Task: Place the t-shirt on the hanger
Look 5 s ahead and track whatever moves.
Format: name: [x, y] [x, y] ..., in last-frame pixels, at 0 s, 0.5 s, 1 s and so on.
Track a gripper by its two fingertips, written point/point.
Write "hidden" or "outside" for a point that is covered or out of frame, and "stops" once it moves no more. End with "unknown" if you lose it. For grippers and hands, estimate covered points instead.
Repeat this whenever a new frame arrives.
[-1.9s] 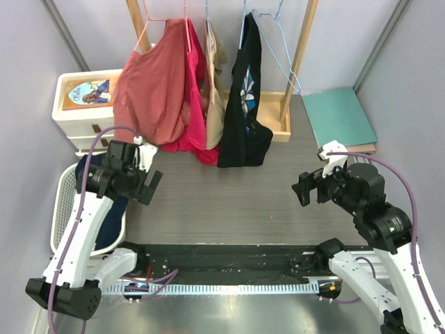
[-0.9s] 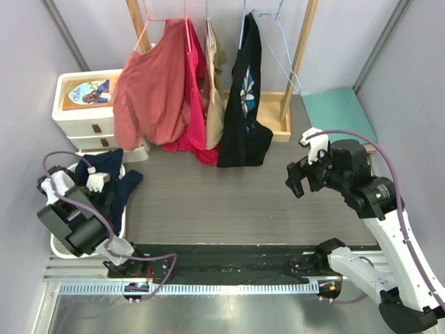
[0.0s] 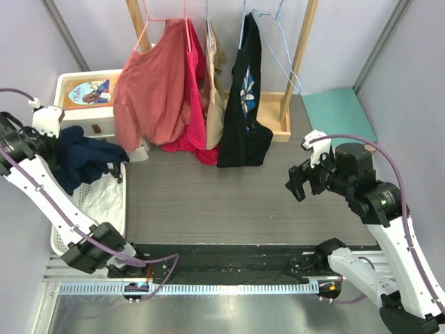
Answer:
navy t-shirt: [82, 157] [180, 170] [224, 202] [229, 208] [229, 208] [229, 208] [229, 206] [225, 194] [226, 180] [241, 131] [249, 129]
robot's left gripper: [59, 157]/[59, 157] [158, 159]/[158, 159] [215, 183]/[215, 184] [186, 192]/[191, 217] [209, 193]/[209, 215] [237, 214]/[236, 228] [223, 162]/[223, 162] [197, 126]/[197, 126] [180, 112]/[180, 112] [134, 74]/[134, 74] [127, 55]/[127, 55]
robot's right gripper: [287, 184]/[309, 168] [285, 183]/[307, 167] [284, 181]/[306, 165] [274, 188]/[288, 171] [271, 197]/[283, 182] [277, 201]/[290, 190] [273, 200]/[288, 190] [266, 198]/[273, 196] [283, 159]/[283, 159] [345, 82]/[345, 82] [382, 51]/[382, 51]

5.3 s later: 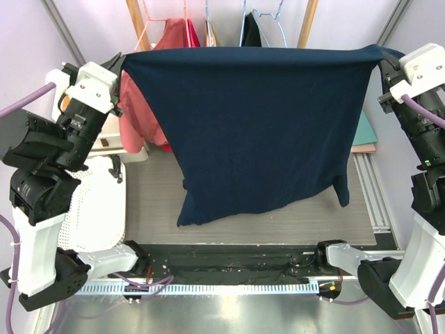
navy t-shirt: [254, 129] [248, 167] [249, 170] [250, 173] [252, 184] [254, 195] [255, 194] [256, 192] [253, 199] [248, 207] [247, 208]
robot's left gripper: [123, 53]/[123, 53] [154, 107]/[154, 107] [133, 14]/[133, 14] [168, 165]/[168, 165] [186, 195]/[186, 195] [192, 168]/[199, 183] [199, 156]/[207, 166] [192, 159]/[192, 159] [163, 209]/[162, 223] [189, 176]/[196, 187] [207, 178]/[213, 188]
robot's right gripper: [383, 52]/[383, 52] [340, 103]/[340, 103] [368, 14]/[368, 14] [335, 165]/[335, 165] [310, 192]/[310, 192] [290, 173]/[304, 159] [289, 158]/[303, 153] [312, 152]/[312, 152] [325, 216]/[332, 204] [297, 181]/[307, 171] [293, 188]/[297, 185]

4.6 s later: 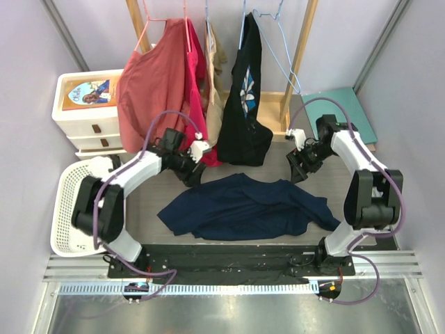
navy t-shirt: [247, 209] [246, 207] [246, 206] [250, 211] [253, 214] [253, 215] [251, 214] [247, 203] [238, 179] [250, 191] [250, 192]
robot's left gripper: [193, 175]/[200, 184] [211, 180]/[213, 184] [200, 177]/[200, 177] [187, 214]/[187, 214] [192, 204]/[193, 217] [221, 203]/[219, 218] [218, 196]/[218, 198] [207, 160]/[207, 160] [198, 156]/[198, 156] [203, 204]/[203, 204] [195, 188]/[202, 201]
robot's right gripper: [293, 182]/[302, 174] [294, 188]/[295, 187] [297, 188]/[297, 188] [301, 208]/[301, 208] [301, 203]/[301, 203] [300, 203]/[300, 203] [299, 195]/[299, 195] [296, 162]/[296, 162] [305, 145]/[305, 145] [294, 196]/[294, 196] [288, 188]/[297, 172]

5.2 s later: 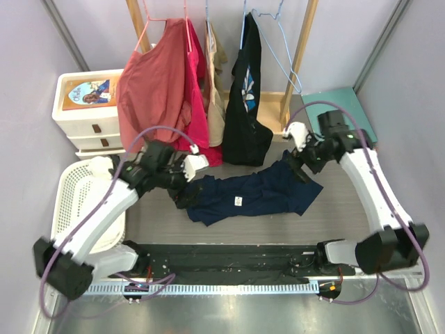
light blue wire hanger: [277, 46] [277, 46] [277, 46] [282, 37] [300, 50] [310, 150] [269, 188] [255, 198] [254, 190] stops
robot's left gripper: [189, 183]/[198, 203] [172, 155]/[190, 177] [166, 151]/[188, 170] [167, 151]/[189, 168] [171, 150]/[193, 167] [193, 169]/[205, 192] [211, 181]/[217, 208] [222, 192]/[223, 198] [222, 198]/[222, 198] [223, 207]/[223, 207] [220, 201]/[222, 207]
robot's right gripper: [294, 179]/[307, 161] [298, 75]/[325, 60] [282, 64]/[298, 57] [291, 50]/[291, 50] [312, 64]/[312, 64] [326, 167]/[326, 167] [296, 199]/[296, 199] [288, 210]/[288, 208] [275, 201]/[281, 178] [269, 190]/[271, 170] [266, 184]/[266, 184]

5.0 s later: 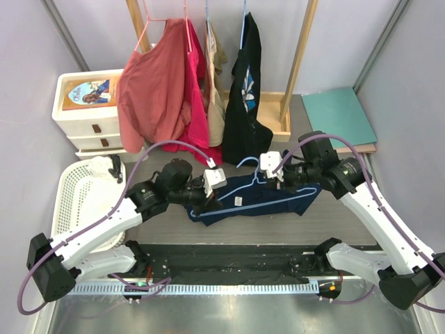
light blue wire hanger: [254, 191] [276, 195] [268, 191] [266, 188] [268, 182] [267, 180] [260, 181] [246, 186] [238, 186] [233, 186] [224, 190]
robot's left gripper: [222, 206]/[223, 207] [206, 188]/[213, 201] [211, 193]/[215, 209] [212, 195]/[213, 195] [212, 194]/[212, 194] [214, 195]/[214, 195] [217, 193]/[217, 193] [217, 191]/[217, 191] [224, 183]/[224, 184] [230, 182]/[230, 182] [223, 188]/[223, 189]
robot's right gripper: [265, 184]/[265, 184] [290, 192]/[290, 192] [286, 188]/[286, 188] [278, 183]/[278, 183] [284, 172]/[284, 172] [277, 172]/[277, 172] [263, 177]/[263, 177] [248, 183]/[248, 183] [238, 182]/[238, 182] [233, 181]/[233, 181] [246, 183]/[256, 163]

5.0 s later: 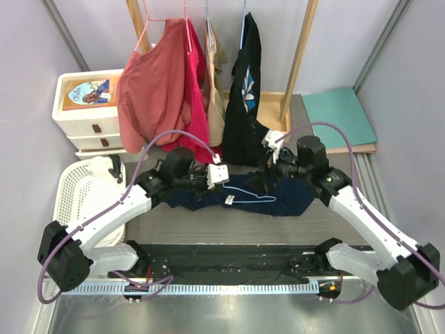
navy t-shirt: [241, 191] [243, 191] [243, 190] [243, 188] [243, 184] stops
light blue wire hanger: [224, 191] [221, 191] [216, 186] [214, 181] [228, 176] [230, 173] [234, 170] [240, 167] [244, 169] [246, 171] [249, 168]
robot's left gripper: [223, 188]/[223, 189] [223, 190]/[223, 190] [215, 184]/[215, 185] [210, 179]/[210, 180] [231, 170]/[231, 171] [231, 169]/[231, 169] [234, 169]/[234, 169] [215, 162]/[217, 166] [194, 169]/[194, 169] [206, 167]/[208, 180] [195, 168]/[196, 170]
robot's right gripper: [247, 182]/[257, 163] [251, 196]/[262, 186] [267, 187]/[268, 187] [273, 186]/[273, 186] [270, 177]/[271, 174] [269, 174]/[275, 156] [242, 170]/[244, 153] [247, 165]/[247, 165] [257, 169]/[257, 169] stops

